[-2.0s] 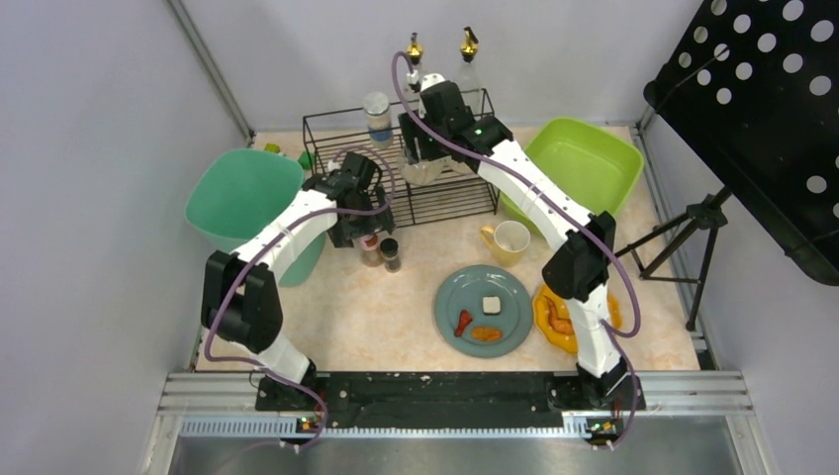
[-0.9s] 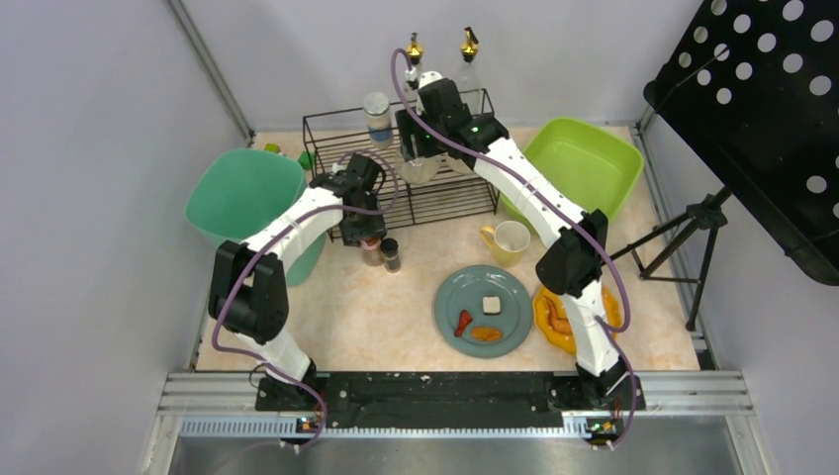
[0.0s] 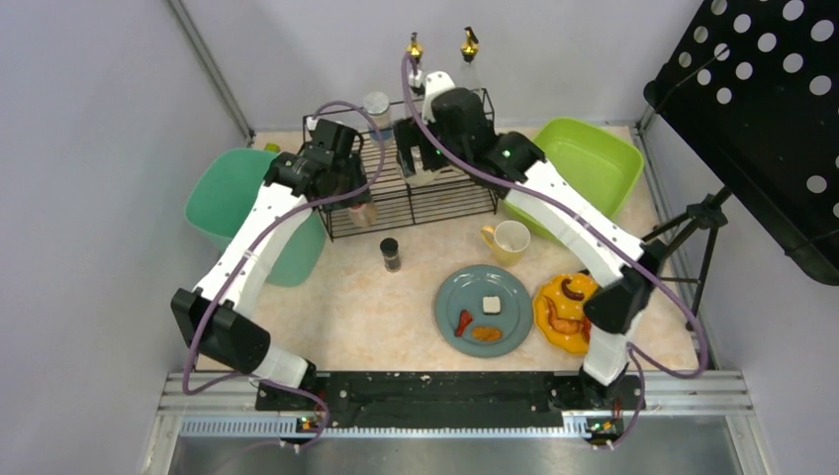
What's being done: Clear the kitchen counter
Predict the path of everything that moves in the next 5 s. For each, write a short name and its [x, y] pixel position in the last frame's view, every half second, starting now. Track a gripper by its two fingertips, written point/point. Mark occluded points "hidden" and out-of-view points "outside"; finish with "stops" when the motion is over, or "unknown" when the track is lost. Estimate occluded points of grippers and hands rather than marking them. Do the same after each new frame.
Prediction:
pink-lidded spice jar: [361, 206] [350, 163] [336, 165] stops
black-lidded pepper shaker: [391, 255] [391, 255] [391, 255] hidden [391, 255] [391, 255] [389, 248] [379, 213] [372, 185] [371, 171] [371, 169]
robot's left gripper: [345, 206]/[366, 200] [334, 165]/[356, 159] [322, 166]/[343, 159] [325, 171]/[345, 166] [320, 171]/[343, 165] [318, 172]/[345, 165] [314, 167]/[343, 159] [302, 179]/[333, 170] [293, 205]/[325, 197] [304, 230]/[334, 225] [305, 233]/[335, 229]
robot's right gripper: [399, 157]/[434, 143] [415, 229]/[443, 213] [387, 262]/[412, 243] [383, 267]/[408, 249] [374, 257]/[396, 241] [379, 256]/[394, 245] [385, 257]/[397, 248] [371, 208]/[385, 199] [358, 157]/[372, 149] [362, 170]/[376, 163] [361, 171]/[377, 162]

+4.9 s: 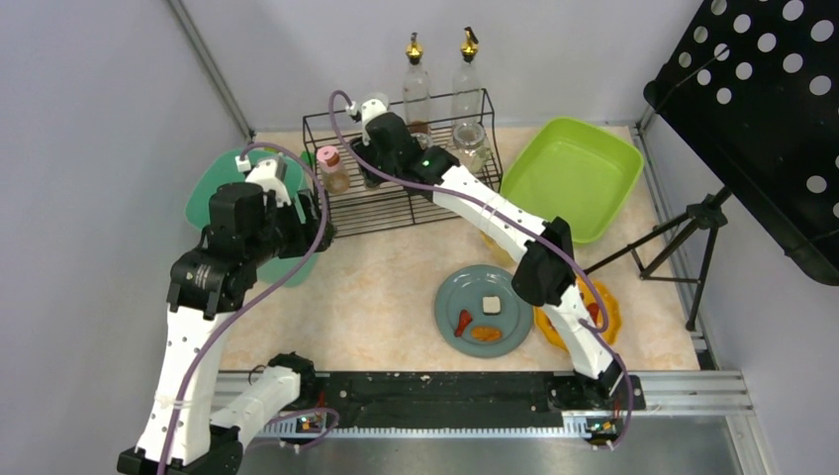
robot's left gripper: [304, 233]/[334, 228] [305, 235]/[335, 231] [305, 232]/[338, 228] [315, 234]/[353, 233] [365, 254]/[400, 264] [380, 294]/[415, 299] [398, 315]/[429, 315] [410, 314]/[440, 314] stops
robot's right gripper: [362, 170]/[376, 163] [355, 175]/[383, 160] [351, 167]/[384, 148] [396, 153]/[438, 133] [461, 206]/[504, 191] [500, 270]/[539, 266] [528, 301]/[528, 301] [532, 323]/[532, 323] [528, 338]/[545, 340] [517, 333]/[534, 338] [515, 330]/[526, 334]

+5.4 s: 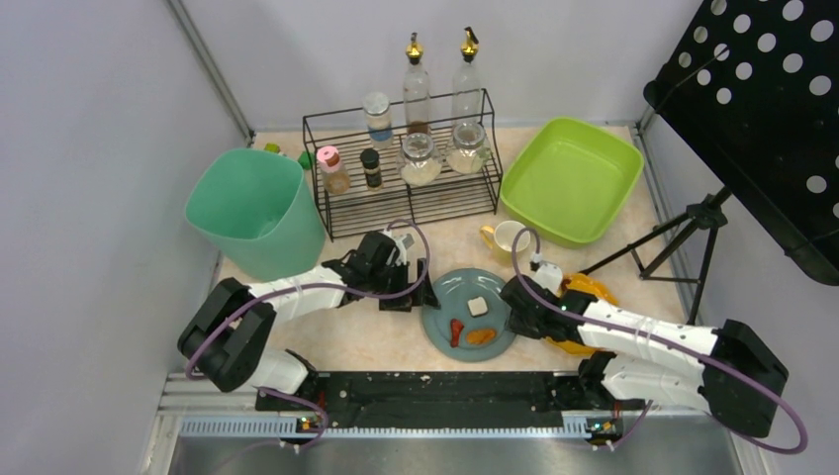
grey-blue plate: [471, 315] [454, 312] [445, 310] stops
white food cube: [477, 306] [459, 302] [451, 301] stops
red toy drumstick: [455, 332] [440, 330] [432, 329] [433, 330] [434, 333] stops
orange fried food piece: [481, 336] [466, 332] [458, 330] stops
robot's left gripper: [411, 309]/[439, 306] [395, 317]/[425, 313] [378, 316]/[408, 309] [379, 315]/[409, 309] [381, 315]/[410, 308] [388, 312]/[416, 306] [397, 309]/[422, 302] [400, 309]/[423, 304] [407, 323]/[427, 318] [413, 331]/[425, 326] [418, 334]/[421, 332]
robot's right gripper: [509, 324]/[518, 326] [489, 314]/[497, 316] [484, 312]/[491, 313] [485, 315]/[495, 317] [490, 315]/[499, 317] [494, 313]/[495, 313] stops

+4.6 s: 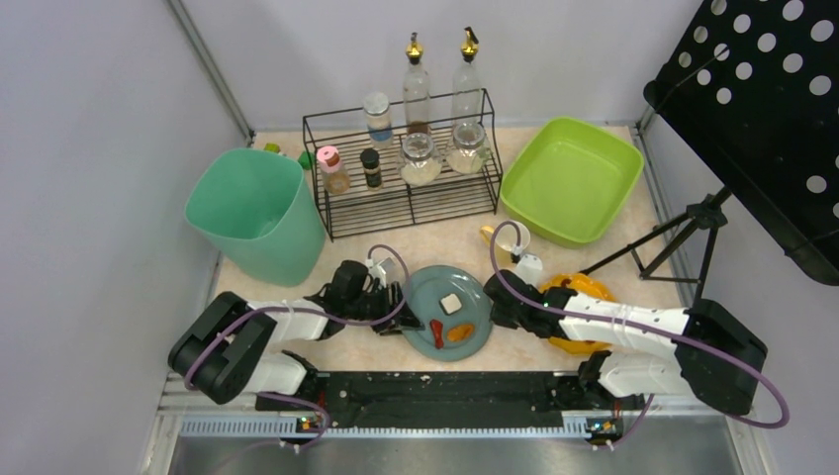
grey-blue plate: [446, 312] [444, 315] [442, 315] [439, 304] [436, 293] [419, 256] [384, 192] [340, 178] [294, 167] [249, 170] [224, 192]
white food cube: [451, 304] [448, 306] [446, 306] [443, 294] [439, 283] [423, 245] [386, 179] [340, 165] [293, 155] [245, 158] [222, 182]
red toy drumstick: [437, 333] [437, 337] [434, 337] [431, 326] [429, 315] [417, 280] [387, 216] [349, 199] [310, 186] [270, 185] [250, 206]
orange fried food piece: [460, 332] [459, 335] [456, 335] [455, 323] [453, 311] [441, 273] [410, 204] [369, 185] [327, 169] [282, 167] [259, 190]
robot's left gripper: [414, 332]/[424, 328] [418, 334]/[421, 332] [416, 331]/[419, 330] [411, 328]/[413, 326] [411, 317]/[412, 316] [404, 275]/[405, 274] [368, 220]/[368, 218] [326, 194]/[326, 191] [287, 200]/[287, 197] [251, 198]/[251, 195] [231, 220]/[231, 217]
robot's right gripper: [493, 313]/[493, 313] [492, 311]/[492, 311] [497, 320]/[502, 321] [505, 322]/[510, 323] [505, 322]/[510, 323] [502, 317]/[507, 318] [497, 316]/[502, 317] [490, 315]/[495, 316] [476, 316]/[481, 316] stops

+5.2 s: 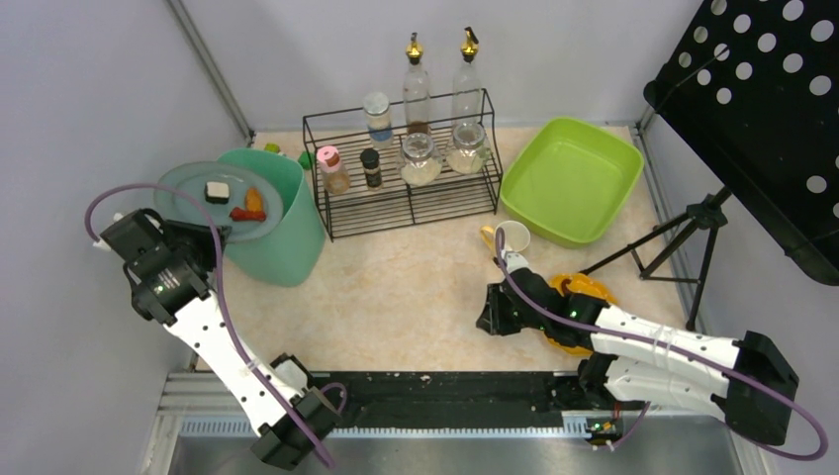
grey-blue plate: [219, 201] [214, 200] [223, 193] [228, 175] [228, 140] [266, 123] [350, 151] [406, 173] [450, 181] [470, 193] [472, 202]
robot's left gripper: [226, 230]/[226, 227] [210, 229]/[211, 226] [224, 218]/[226, 215] [225, 206]/[229, 205] [206, 166]/[210, 164] [239, 136]/[243, 134] [322, 167]/[325, 166] [373, 190]/[375, 189] [419, 188]/[421, 187] [433, 203]/[435, 202] [435, 205]/[436, 204]
robot's right gripper: [478, 322]/[483, 321] [479, 325]/[484, 324] [479, 325]/[484, 324] [476, 324]/[482, 323] [474, 319]/[480, 318] [458, 284]/[472, 282] [476, 246]/[501, 246] [485, 227]/[512, 228] [510, 239]/[535, 245] [505, 233]/[524, 242] [496, 225]/[513, 233]

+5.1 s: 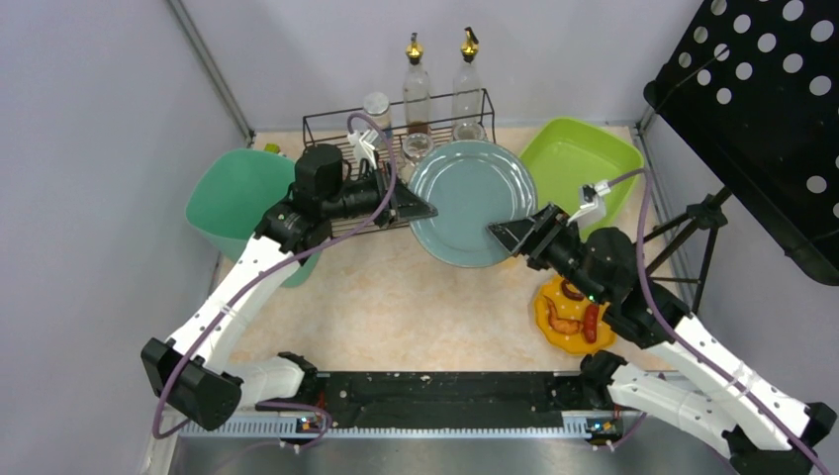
grey-blue plate: [472, 203] [477, 212] [492, 216] [528, 213] [559, 186] [582, 168] [578, 171] stops
robot's left gripper: [435, 211]/[436, 210] [438, 214]/[439, 213] [428, 222]/[446, 212] [410, 222]/[433, 218] [404, 234]/[427, 232] [400, 241]/[422, 241] [397, 247]/[420, 246] [392, 251]/[417, 250] [396, 252]/[422, 249] [396, 253]/[421, 250] [389, 254]/[413, 253]
robot's right gripper: [490, 223]/[506, 231] [499, 223]/[499, 223] [510, 231]/[511, 232] [544, 232]/[545, 232] [564, 202]/[565, 203] [580, 182]/[581, 184] [572, 183]/[572, 185] [571, 189]/[571, 190] [573, 173]/[571, 188] [569, 170]/[568, 197] [552, 158]/[561, 189]

